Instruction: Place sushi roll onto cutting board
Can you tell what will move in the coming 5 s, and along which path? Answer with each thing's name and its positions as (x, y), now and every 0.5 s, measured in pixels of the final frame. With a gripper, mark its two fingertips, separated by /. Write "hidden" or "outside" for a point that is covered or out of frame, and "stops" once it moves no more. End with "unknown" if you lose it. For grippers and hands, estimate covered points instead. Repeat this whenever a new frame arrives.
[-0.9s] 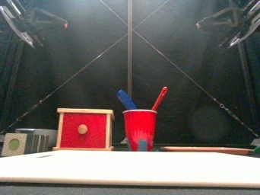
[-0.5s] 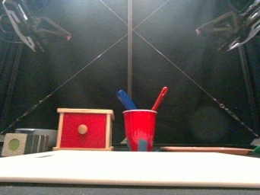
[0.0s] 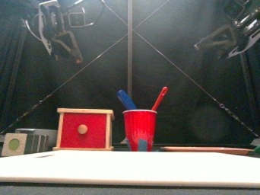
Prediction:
toy sushi roll: (26, 144) (26, 144) (26, 144) (26, 144) (26, 144) (25, 144) (35, 119) (62, 95) (99, 94) (126, 105) (133, 124)
robot's left gripper: (83, 55)/(83, 55) (66, 87)/(66, 86) (28, 99)/(40, 97) (16, 120)/(43, 114) (19, 139)/(47, 138) (24, 141)/(48, 141) (32, 119)/(55, 118) (56, 95)/(80, 89) (95, 87)/(123, 80) (124, 102)/(156, 96) (122, 122)/(156, 119)
robot's right gripper: (202, 38)/(202, 39) (199, 53)/(199, 54) (198, 57)/(198, 57) (198, 61)/(198, 61) (200, 65)/(200, 65) (203, 69)/(202, 69) (205, 72)/(204, 72) (205, 72)/(204, 72) (210, 80)/(210, 81) (214, 82)/(213, 83) (214, 83)/(214, 83)

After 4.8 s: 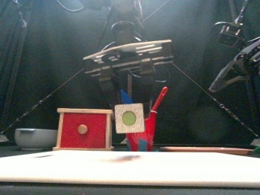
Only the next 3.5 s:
toy sushi roll: (130, 119) (138, 132) (145, 145) stops
robot's left gripper: (122, 114)/(155, 110) (124, 124)/(159, 121) (127, 126)/(169, 120) (146, 96)/(183, 85) (143, 58)/(161, 46) (119, 37)/(121, 21) (89, 41)/(78, 25) (79, 49)/(63, 30)
robot's right gripper: (214, 82)/(214, 82) (215, 83)/(215, 84) (218, 85)/(218, 85) (219, 85)/(219, 86) (211, 69)/(211, 69) (205, 51)/(205, 51) (206, 52)/(206, 53) (206, 54)/(206, 55)

